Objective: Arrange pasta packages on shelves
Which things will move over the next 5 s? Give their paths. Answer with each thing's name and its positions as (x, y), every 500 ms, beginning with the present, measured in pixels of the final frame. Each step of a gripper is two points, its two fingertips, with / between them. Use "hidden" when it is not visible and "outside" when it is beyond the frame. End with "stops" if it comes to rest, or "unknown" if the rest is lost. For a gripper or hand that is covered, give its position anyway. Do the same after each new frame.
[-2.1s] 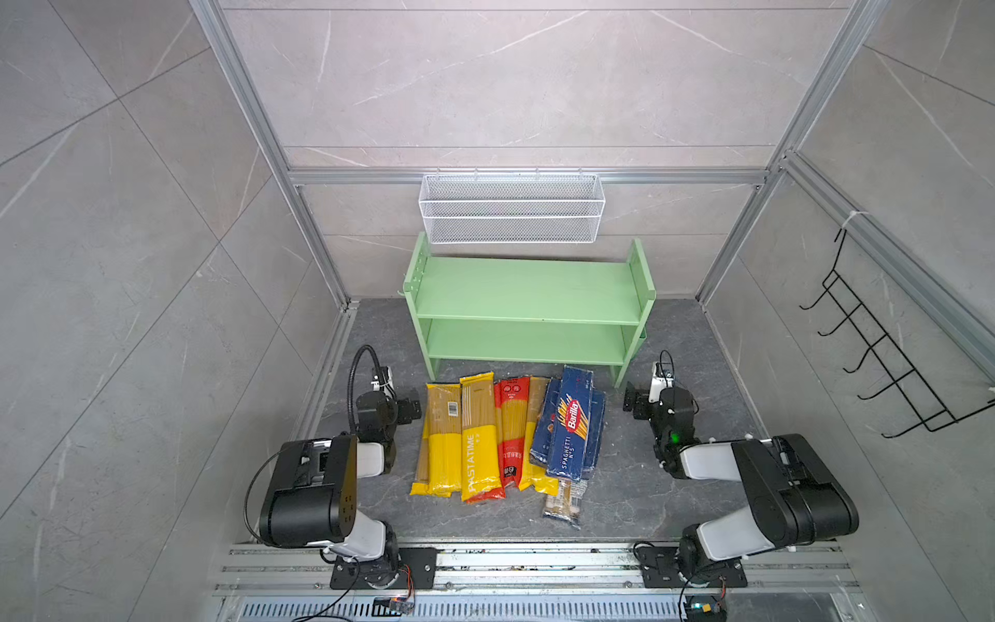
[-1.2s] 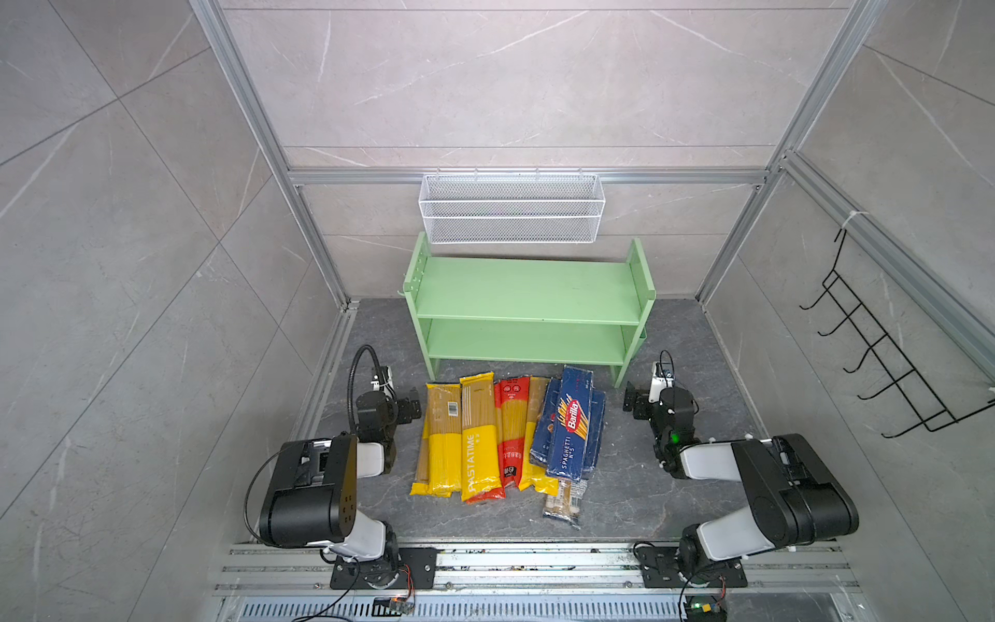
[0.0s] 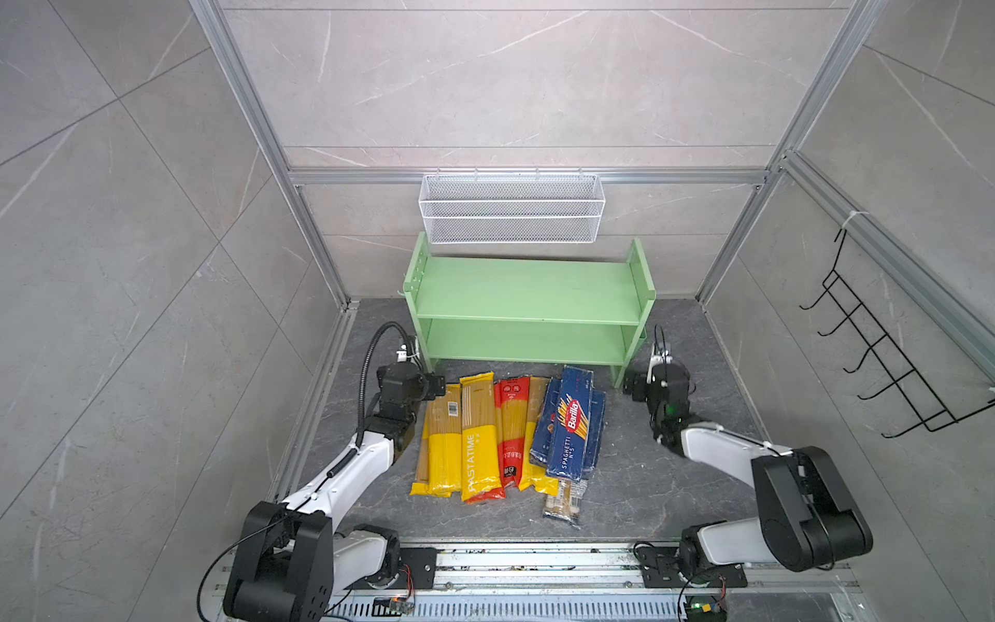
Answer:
robot's left gripper: (397, 365)/(437, 365) (454, 378)/(496, 385) (471, 391)/(515, 398) (464, 410)/(507, 417) (461, 431)/(508, 441) (442, 428)/(491, 434) (411, 429)/(462, 431) (404, 428)/(455, 429) (393, 426)/(445, 423) (389, 424)/(441, 421) (382, 423)/(435, 418)
robot's right gripper: (630, 369)/(670, 372) (628, 386)/(672, 393) (583, 429)/(628, 427) (548, 444)/(592, 439) (544, 450)/(587, 447) (550, 448)/(579, 448) (552, 450)/(575, 451) (554, 457)/(574, 457) (558, 461)/(575, 460) (557, 461)/(573, 459) (558, 446)/(573, 445)

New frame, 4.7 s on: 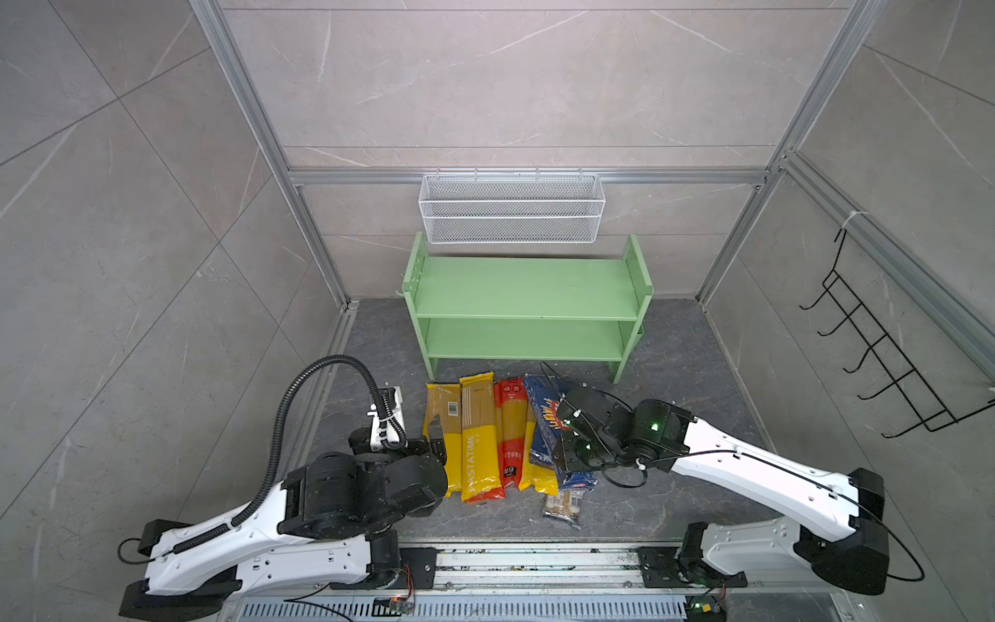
narrow blue Barilla spaghetti box: (560, 429) (582, 387) (577, 312) (592, 277) (608, 285) stops
robot's left gripper: (386, 424)/(439, 420) (388, 416)/(441, 413) (443, 387)/(496, 392) (478, 361)/(524, 365) (491, 362)/(537, 368) (491, 368)/(535, 374) (488, 375)/(532, 381) (483, 397)/(526, 402) (492, 415)/(530, 417) (512, 423)/(538, 423) (521, 429)/(533, 429)
robot's right gripper: (554, 457)/(570, 456) (571, 428)/(587, 426) (571, 345)/(589, 344) (588, 299)/(605, 300) (600, 307)/(615, 308) (598, 301)/(626, 302) (602, 289)/(648, 294) (586, 337)/(632, 338) (594, 415)/(638, 416) (577, 445)/(615, 453) (563, 446)/(596, 459)

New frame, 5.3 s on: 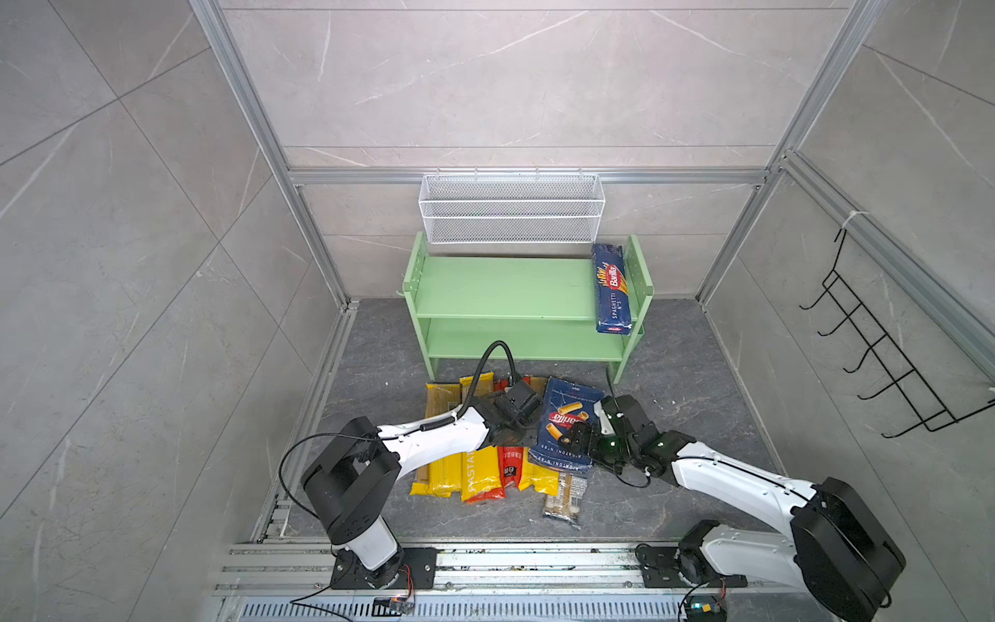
wide blue Barilla pasta box: (566, 426) (564, 423) (564, 423) (564, 423) (560, 430) (555, 439) (554, 440) (555, 417) (538, 363) (530, 319) (537, 292)
robot's left gripper: (523, 435)/(533, 435) (523, 438)/(530, 439) (527, 442)/(533, 442) (527, 443)/(532, 444) (520, 443)/(528, 444) (503, 445)/(523, 446) (460, 437)/(490, 435) (438, 438)/(469, 435) (440, 423)/(474, 421) (447, 414)/(480, 412) (445, 408)/(477, 405)
robot's right gripper: (559, 443)/(589, 457) (555, 440)/(582, 455) (565, 440)/(583, 450) (559, 439)/(579, 452) (561, 440)/(572, 448) (554, 454)/(564, 463) (559, 460)/(569, 467) (562, 438)/(571, 442) (549, 389)/(561, 392) (526, 328)/(540, 332) (535, 287)/(550, 294)

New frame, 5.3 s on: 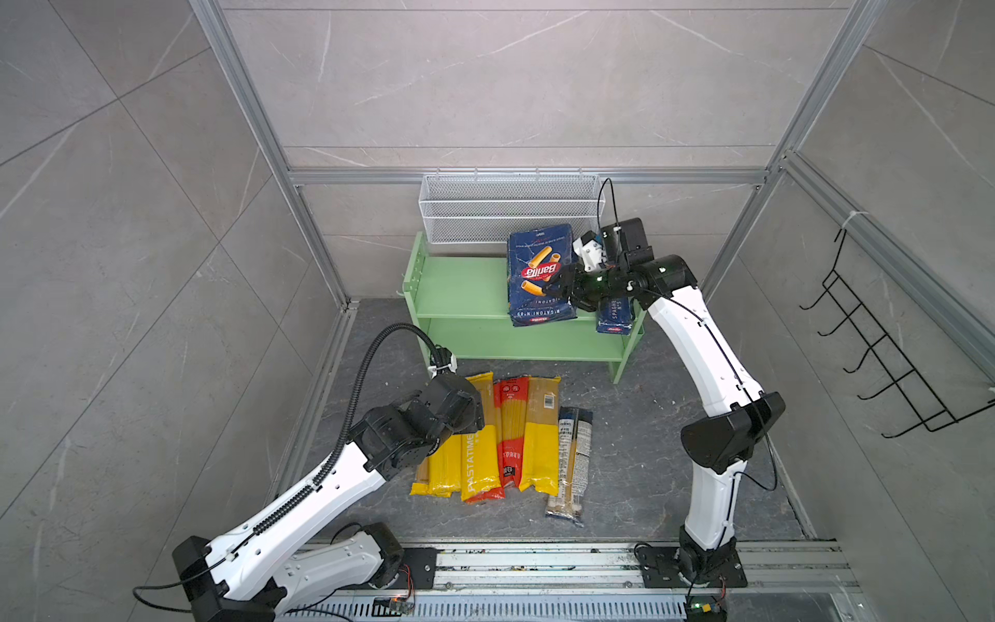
robot's left gripper: (448, 404)/(480, 401) (456, 401)/(488, 399) (458, 402)/(490, 400) (448, 409)/(483, 405) (438, 456)/(470, 449) (433, 481)/(459, 473) (414, 480)/(444, 468) (421, 483)/(448, 471) (431, 482)/(452, 473) (443, 482)/(455, 477) (452, 482)/(459, 478)
robot's right gripper: (544, 289)/(559, 296) (547, 282)/(575, 294) (559, 271)/(590, 282) (585, 292)/(617, 302) (568, 404)/(598, 402) (517, 469)/(544, 464) (471, 456)/(493, 455) (468, 460)/(491, 458) (474, 465)/(498, 462) (466, 470)/(489, 468) (460, 469)/(480, 469)

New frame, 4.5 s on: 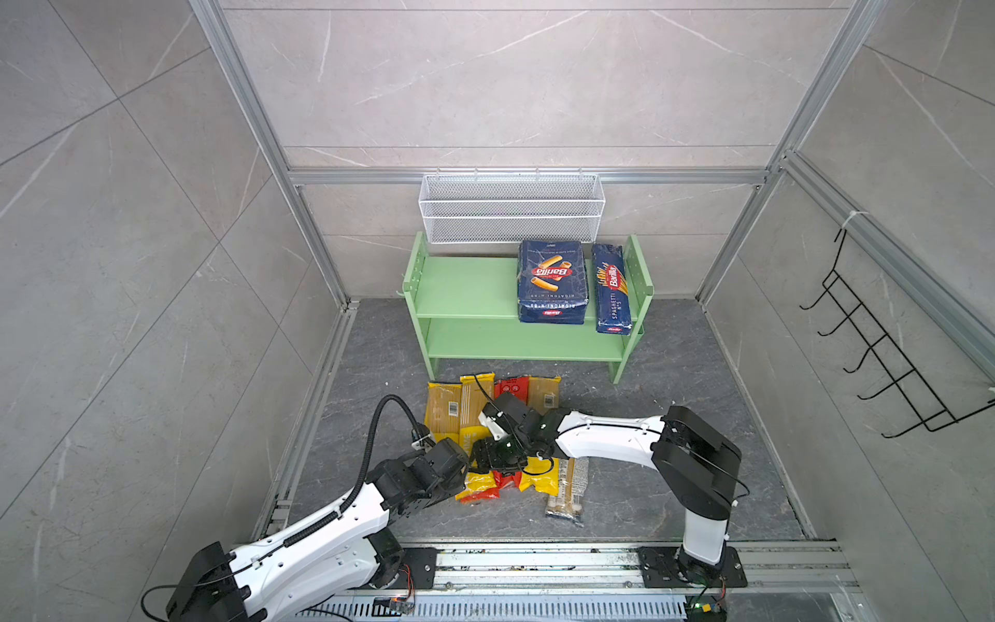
yellow Pastatime spaghetti bag: (476, 435) (476, 432) (476, 433) (488, 439) (496, 437) (490, 421) (476, 359) (470, 274) (477, 288) (484, 302) (485, 305)
robot's left gripper: (443, 482)/(455, 477) (452, 482)/(459, 478) (448, 482)/(457, 478) (434, 475)/(445, 470) (425, 468)/(439, 462) (400, 464)/(435, 449) (401, 456)/(437, 442) (410, 445)/(446, 434) (410, 442)/(447, 432) (412, 438)/(450, 428) (428, 409)/(455, 401)
robot's right gripper: (466, 470)/(489, 468) (460, 469)/(480, 469) (472, 470)/(480, 470) (490, 478)/(498, 477) (497, 478)/(504, 478) (495, 466)/(502, 465) (483, 413)/(490, 410) (465, 322)/(473, 322) (477, 316)/(488, 319) (475, 295)/(492, 299) (491, 317)/(508, 320)

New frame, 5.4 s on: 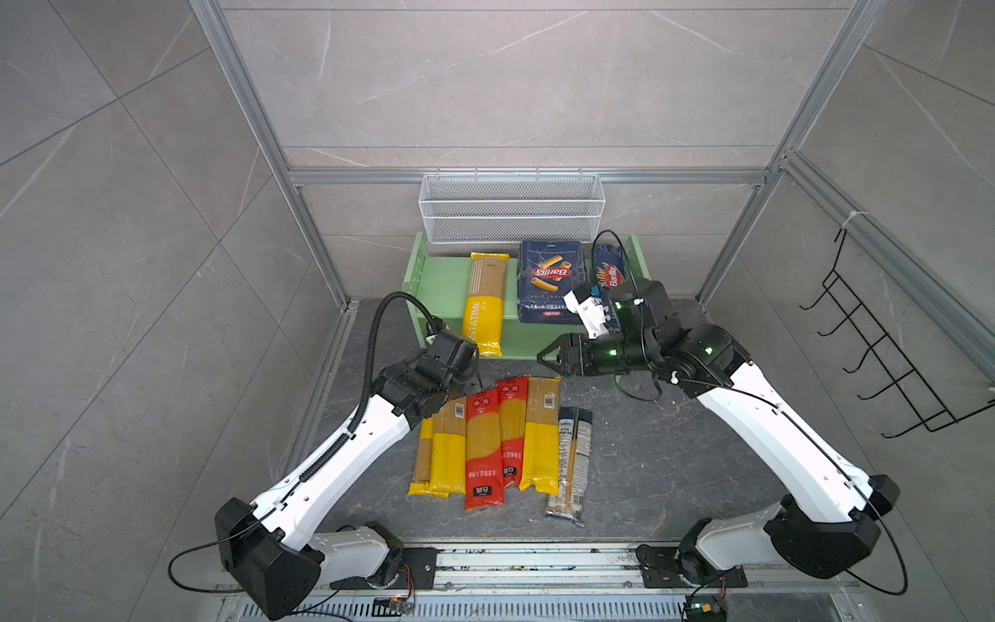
clear spaghetti bag with dark end: (571, 463) (571, 463) (571, 463) (571, 463) (571, 463) (569, 463) (567, 466) (567, 471) (570, 480) stops
robot's left gripper: (452, 379)/(475, 373) (466, 367)/(488, 362) (442, 405)/(477, 395) (430, 429)/(472, 418) (421, 443)/(463, 430) (415, 449)/(457, 435) (413, 451)/(455, 437) (407, 458)/(449, 444) (406, 457)/(449, 442) (412, 454)/(455, 438) (417, 450)/(459, 435)
robot's right gripper: (537, 358)/(556, 358) (545, 393)/(566, 392) (564, 431)/(591, 431) (571, 459)/(609, 462) (560, 485)/(599, 486) (555, 488)/(594, 488) (546, 489)/(580, 491) (548, 489)/(563, 491) (563, 505)/(576, 506) (567, 509)/(578, 509) (549, 500)/(558, 501)

